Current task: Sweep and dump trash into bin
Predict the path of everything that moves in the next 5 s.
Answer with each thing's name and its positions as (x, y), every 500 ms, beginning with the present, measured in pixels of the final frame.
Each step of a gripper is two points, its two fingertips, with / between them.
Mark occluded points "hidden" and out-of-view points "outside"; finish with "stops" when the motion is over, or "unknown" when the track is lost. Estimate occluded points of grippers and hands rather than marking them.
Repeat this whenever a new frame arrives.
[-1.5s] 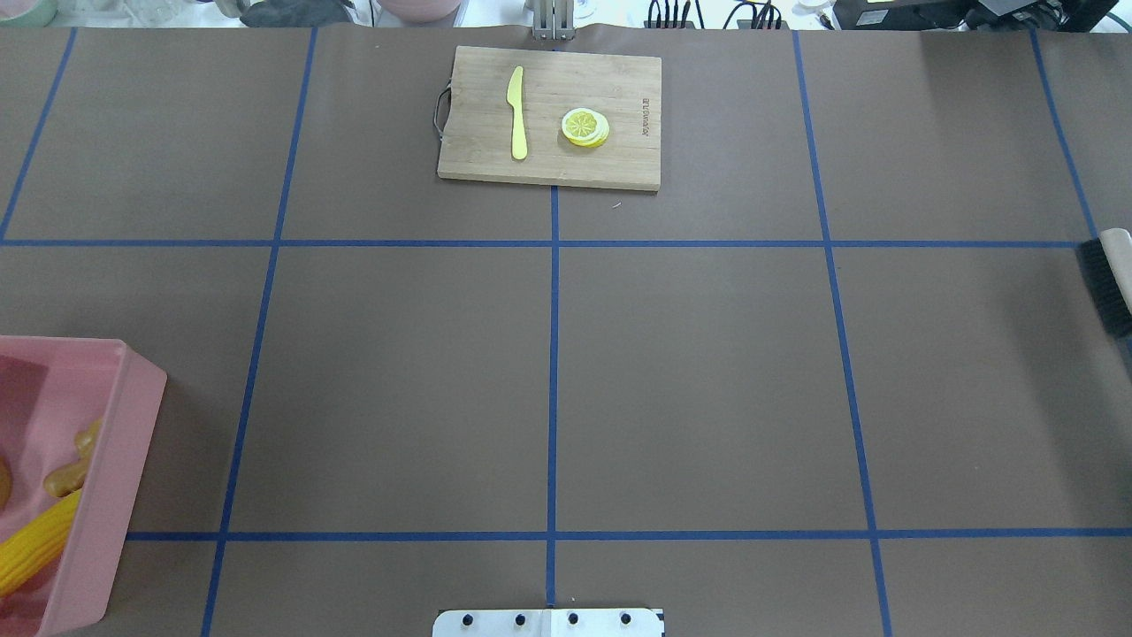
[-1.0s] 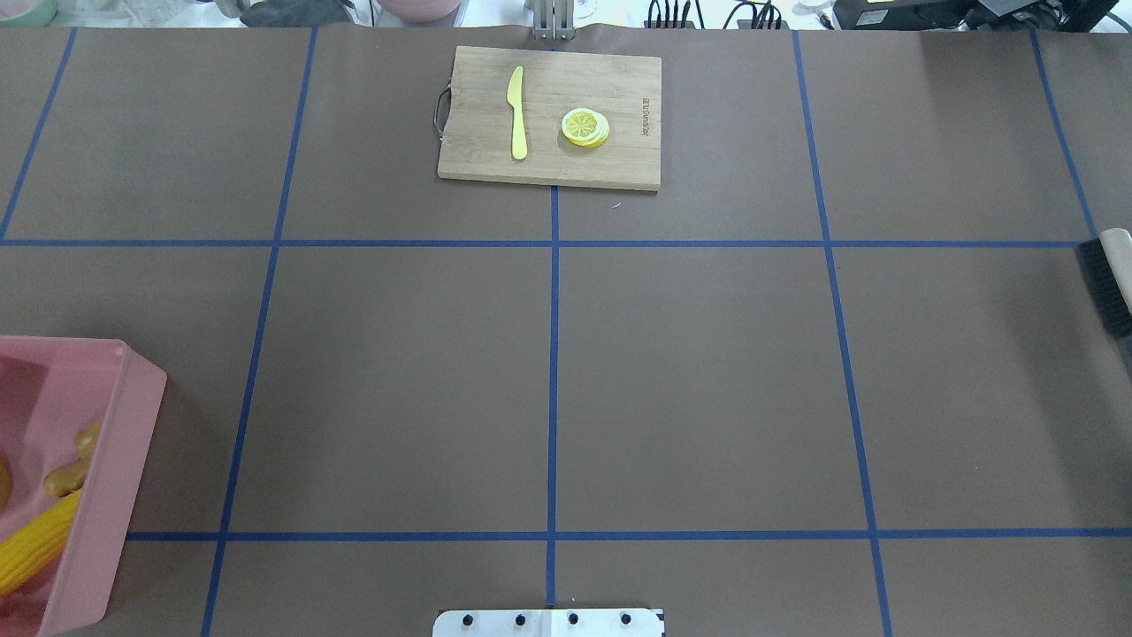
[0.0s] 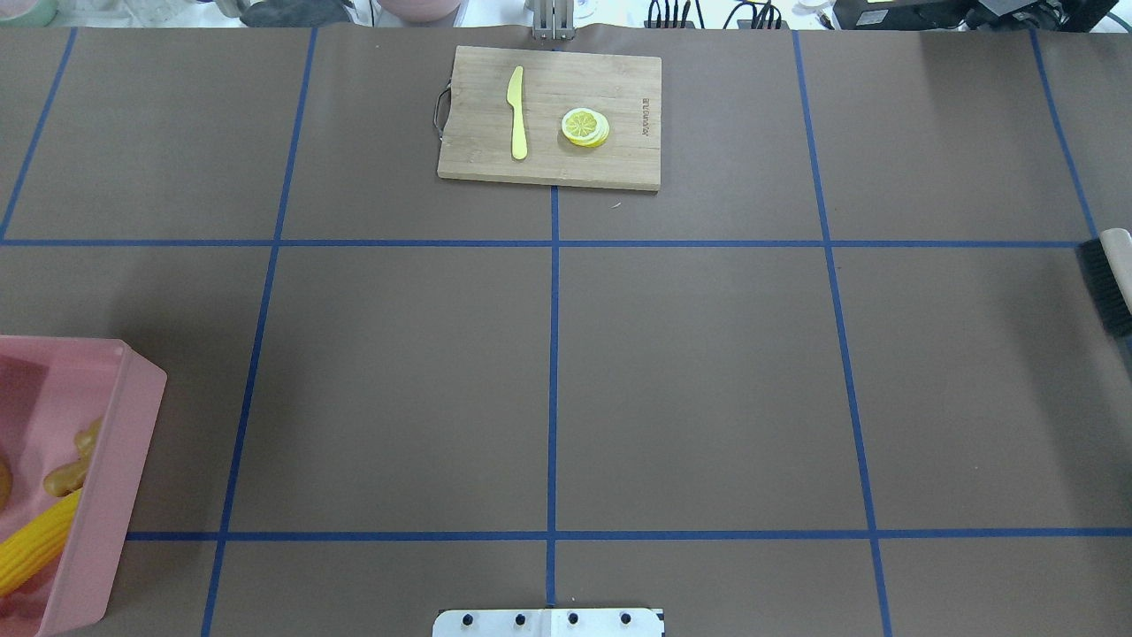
white dustpan: hidden hidden (231, 180) (323, 237) (388, 284) (407, 289) (430, 305) (437, 314) stops
robot's left gripper: outside outside (118, 236)/(120, 256) (227, 279)/(227, 301) (279, 301)/(277, 322) (309, 294)/(306, 314) (330, 303)/(327, 323) (337, 309)/(333, 330) (340, 290)/(329, 347) (317, 256)/(308, 316) (204, 171)/(208, 229)

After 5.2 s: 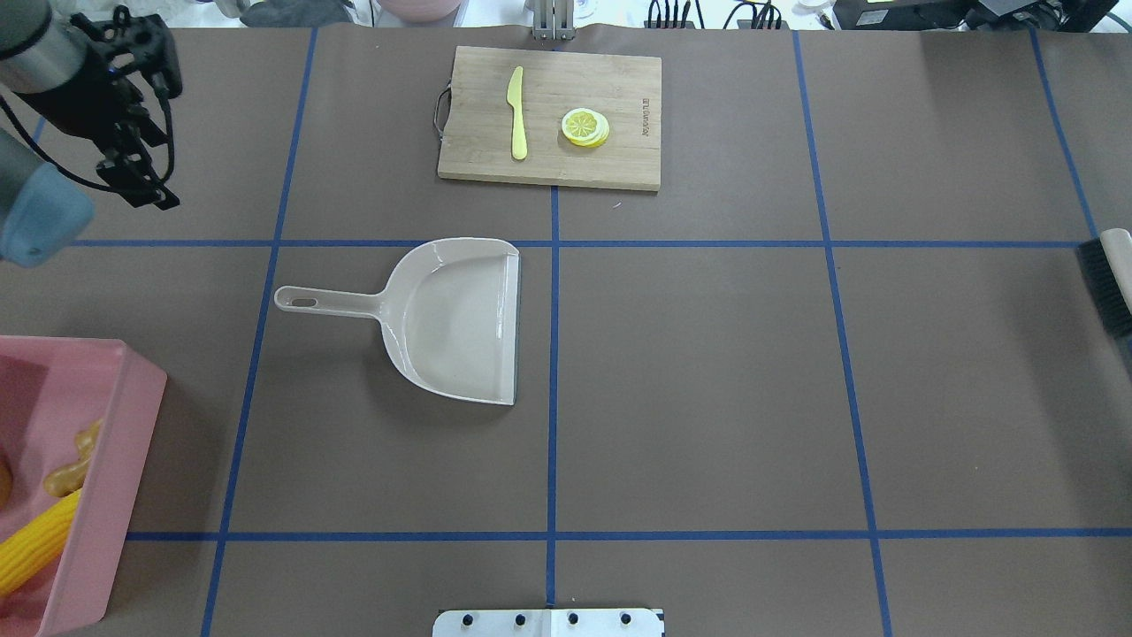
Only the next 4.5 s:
robot's left gripper: (147, 148)/(161, 204) outside outside outside outside outside outside stops

